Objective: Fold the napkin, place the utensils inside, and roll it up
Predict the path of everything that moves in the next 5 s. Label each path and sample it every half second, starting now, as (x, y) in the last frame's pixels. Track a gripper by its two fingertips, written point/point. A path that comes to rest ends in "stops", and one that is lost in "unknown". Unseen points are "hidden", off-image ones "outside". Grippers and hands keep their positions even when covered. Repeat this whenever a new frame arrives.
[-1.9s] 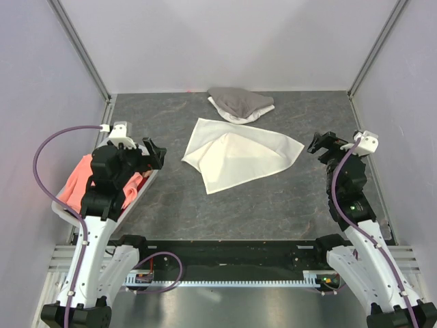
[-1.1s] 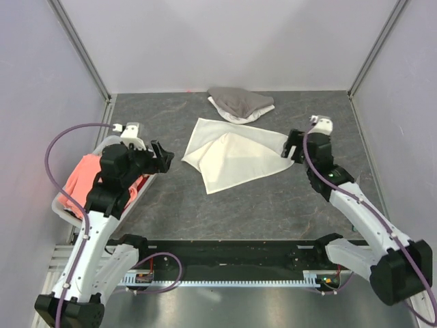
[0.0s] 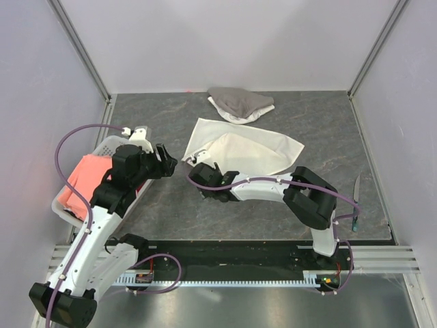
cream cloth napkin: (237, 154) (237, 153) (239, 148) (242, 147) (242, 147) (242, 147) (242, 147) (242, 147) (240, 151) (241, 163) (238, 175)
robot's left gripper: (161, 161)/(176, 160) (160, 161)/(175, 160) (181, 167)/(193, 168) (207, 179)/(218, 181) (209, 177)/(218, 179) (210, 178)/(216, 178) (214, 177)/(214, 177) (198, 158)/(198, 158) (177, 172)/(177, 172) (173, 190)/(173, 190) (161, 194)/(177, 192)
robot's right gripper: (204, 188)/(215, 183) (208, 189)/(209, 189) (245, 170)/(245, 170) (271, 171)/(271, 171) (272, 174)/(272, 174) (271, 174)/(271, 174) (271, 171)/(271, 171) (277, 156)/(277, 156) (286, 163)/(286, 163) (286, 199)/(286, 199) (280, 205)/(294, 204)

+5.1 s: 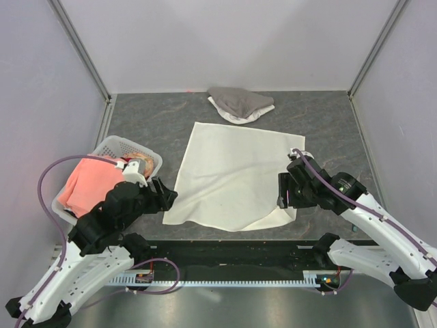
cream cloth napkin: (238, 177) (238, 177) (238, 177) (236, 175) (236, 174) (236, 174) (236, 174) (236, 174) (233, 172) (226, 166) (225, 165)
robot's left gripper: (160, 194)/(177, 192) (189, 178)/(206, 178) (204, 174)/(220, 173) (198, 166)/(213, 163) (198, 164)/(212, 160) (199, 164)/(213, 160) (199, 162)/(214, 159) (197, 154)/(212, 151) (187, 164)/(202, 162) (188, 171)/(203, 168) (216, 152)/(227, 153)
robot's right gripper: (278, 202)/(294, 201) (247, 174)/(267, 171) (247, 163)/(264, 161) (240, 150)/(257, 148) (260, 185)/(279, 184) (270, 203)/(289, 203) (273, 204)/(289, 205) (278, 206)/(282, 206) (266, 189)/(266, 189) (227, 144)/(234, 143) (256, 153)/(272, 151)

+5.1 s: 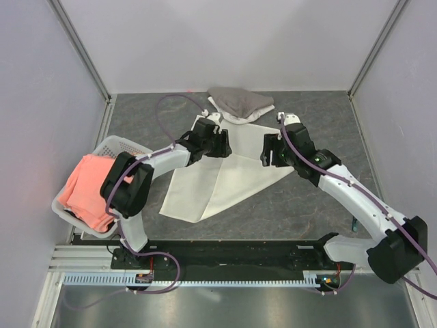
cream cloth napkin: (225, 165) (225, 165) (225, 165) (225, 165) (225, 165) (222, 161) (220, 157) (219, 153) (218, 150) (217, 148) (216, 147)
robot's left gripper: (221, 151)/(231, 152) (226, 156)/(232, 157) (226, 152)/(232, 153) (228, 152)/(228, 152) (226, 148)/(226, 148) (216, 133)/(216, 133) (207, 125)/(207, 125) (205, 117)/(205, 117) (203, 109)/(203, 109) (200, 108)/(200, 108) (198, 106)/(198, 106)
robot's right gripper: (261, 157)/(278, 155) (269, 169)/(286, 168) (269, 173)/(286, 172) (268, 173)/(286, 172) (268, 174)/(285, 173) (269, 174)/(287, 173) (269, 175)/(288, 175) (269, 176)/(287, 176) stops

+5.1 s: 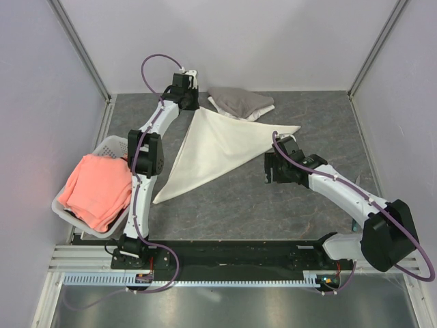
cream cloth napkin: (216, 147) (215, 146) (215, 144) (215, 144) (215, 144) (215, 146) (217, 153) (221, 167) stops
robot's left gripper: (198, 106)/(198, 106) (198, 105)/(198, 105) (198, 103)/(198, 103) (192, 103)/(202, 103) (189, 114)/(205, 112) (206, 146)/(223, 145) (211, 167)/(228, 166) (214, 179)/(232, 179) (213, 164)/(231, 165) (213, 155)/(231, 159) (205, 152)/(222, 157)
robot's right gripper: (266, 178)/(285, 177) (266, 178)/(284, 177) (266, 179)/(284, 178) (265, 177)/(283, 176) (267, 160)/(287, 160) (273, 147)/(293, 150) (292, 157)/(313, 165) (343, 171)/(361, 188) (350, 189)/(365, 208) (345, 193)/(358, 212) (341, 190)/(355, 208)

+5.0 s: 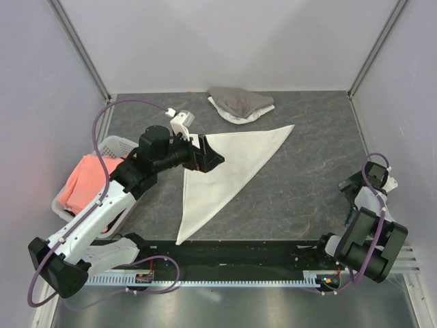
green-handled knife: (354, 200) (330, 186) (314, 176) (305, 171) (296, 168) (287, 164) (267, 162) (256, 162) (248, 166) (242, 170) (240, 172)
robot's left gripper: (206, 153)/(223, 158) (199, 148)/(217, 155) (194, 151)/(213, 157) stops
robot's right gripper: (342, 191)/(355, 210) (317, 183)/(325, 190) (298, 181)/(306, 186) (298, 184)/(300, 185) (290, 189)/(291, 189) (283, 175)/(284, 175) (254, 174)/(255, 175) (248, 173)/(248, 174) (238, 174)/(238, 175) (234, 181)/(234, 181) (230, 182)/(230, 182)

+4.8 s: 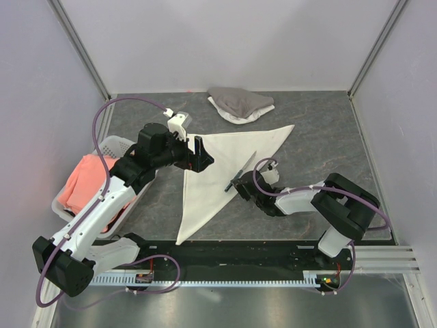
cream cloth napkin: (221, 167) (221, 167) (221, 167) (221, 167) (221, 167) (221, 167) (221, 167) (221, 167) (222, 167) (239, 161) (240, 160)
green-handled knife: (240, 172) (239, 172) (237, 173) (237, 173) (237, 173) (237, 173) (237, 173) (237, 173) (238, 172) (255, 168) (257, 167)
robot's right gripper: (232, 182)/(233, 182) (231, 184)/(231, 184) (228, 176)/(234, 182) (261, 151)/(268, 160) (286, 146)/(292, 153) (289, 134)/(295, 140) (290, 128)/(295, 133) (291, 130)/(293, 131) (294, 131)/(294, 131) (319, 137)/(319, 137) (313, 139)/(313, 139)

